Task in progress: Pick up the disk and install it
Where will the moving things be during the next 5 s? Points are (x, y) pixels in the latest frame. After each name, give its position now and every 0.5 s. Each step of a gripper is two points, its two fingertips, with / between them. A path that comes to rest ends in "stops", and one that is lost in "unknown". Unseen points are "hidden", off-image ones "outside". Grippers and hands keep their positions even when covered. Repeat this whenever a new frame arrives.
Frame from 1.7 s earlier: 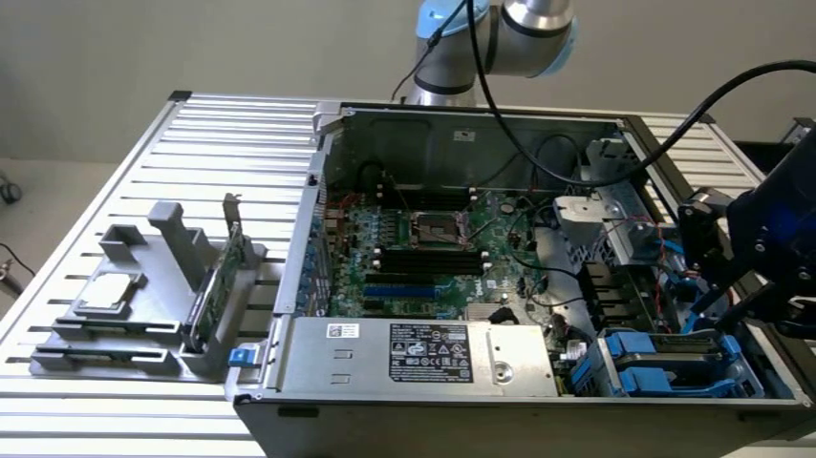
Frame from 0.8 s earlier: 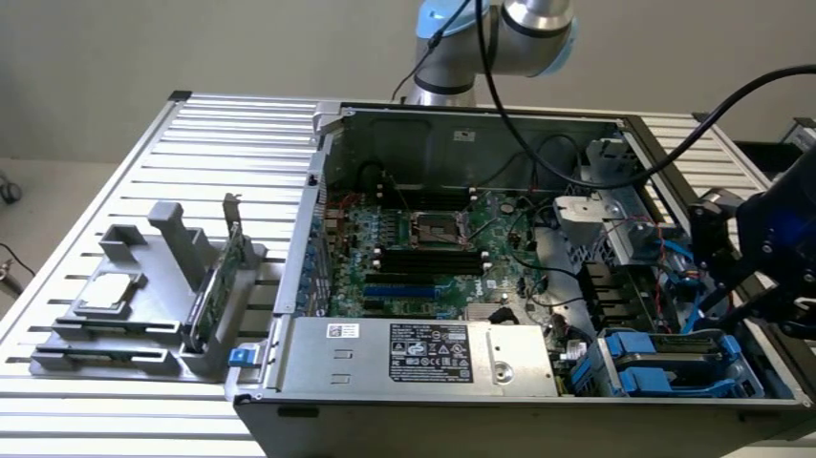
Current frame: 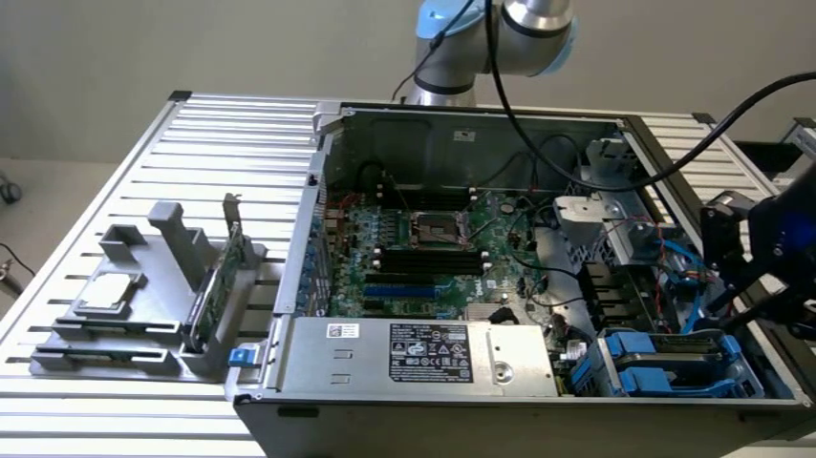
gripper: (745, 325)/(727, 310) (742, 329)/(724, 314) (739, 333)/(722, 317) (739, 335)/(722, 319) (738, 336)/(722, 320) (734, 333)/(719, 316) (731, 331)/(716, 315) (731, 333)/(717, 317) (730, 336)/(715, 320) stops

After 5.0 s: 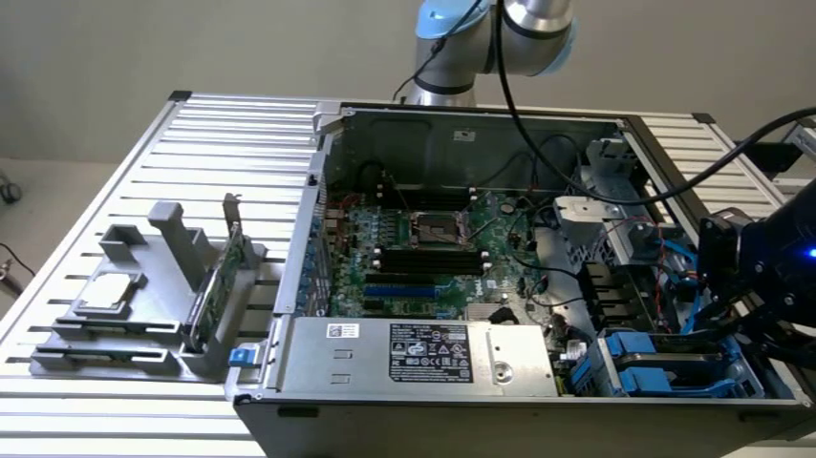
gripper: (727, 338)/(713, 322) (727, 338)/(713, 321) (726, 336)/(713, 319) (725, 334)/(712, 317) (724, 333)/(711, 316) (722, 332)/(710, 316) (718, 327)/(713, 320) (716, 326)/(711, 319) (722, 319)/(717, 311) (721, 314)/(716, 307) (713, 316)/(708, 309)

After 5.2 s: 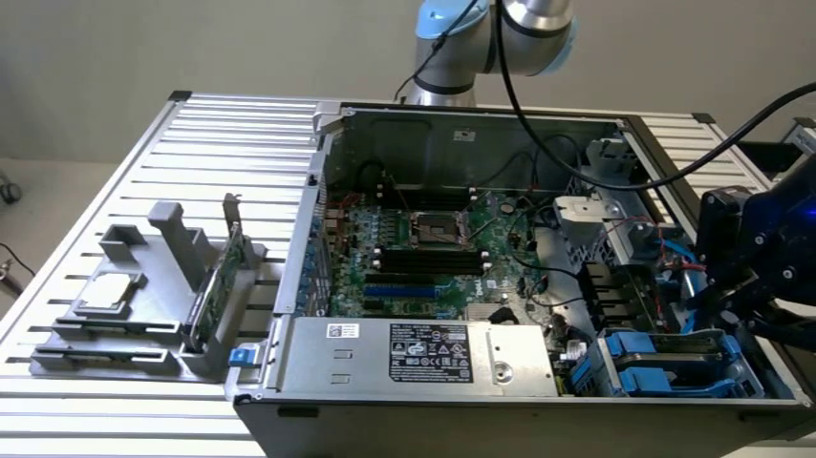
gripper: (711, 318)/(706, 311) (710, 324)/(705, 316) (711, 328)/(706, 321) (706, 331)/(702, 323) (700, 333)/(696, 325) (699, 337)/(696, 329) stops

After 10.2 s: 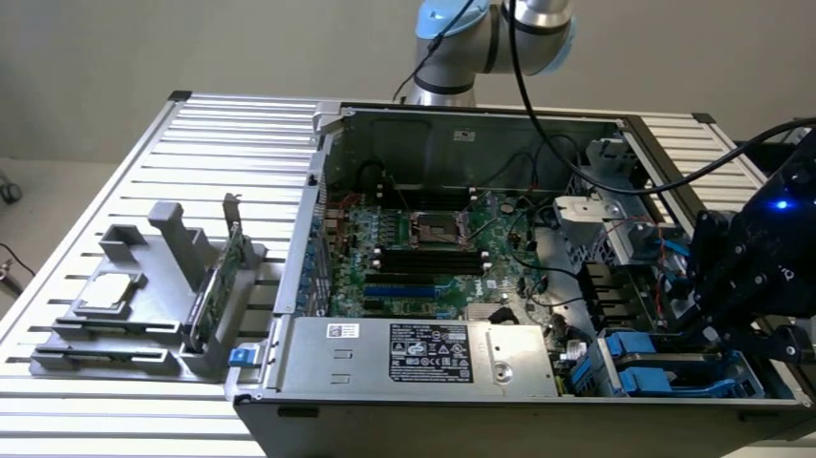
gripper: (698, 342)/(694, 335) (698, 342)/(694, 335) (697, 343)/(693, 336) (696, 344)/(692, 337) (696, 345)/(692, 338) (696, 346)/(692, 337) (704, 345)/(695, 329) (694, 339)/(685, 323) (668, 339)/(660, 322) stops

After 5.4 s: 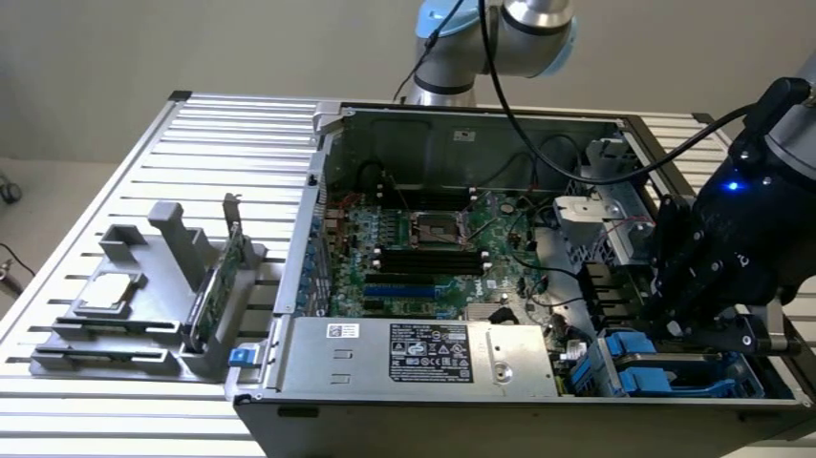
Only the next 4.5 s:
gripper: (664, 339)/(656, 322) (662, 337)/(655, 320) (659, 327)/(651, 311) (666, 314)/(658, 298) (672, 310)/(663, 294) (677, 302)/(668, 286) (687, 296)/(678, 282) (690, 288)/(681, 274) (696, 279)/(686, 265) (695, 280)/(685, 267)

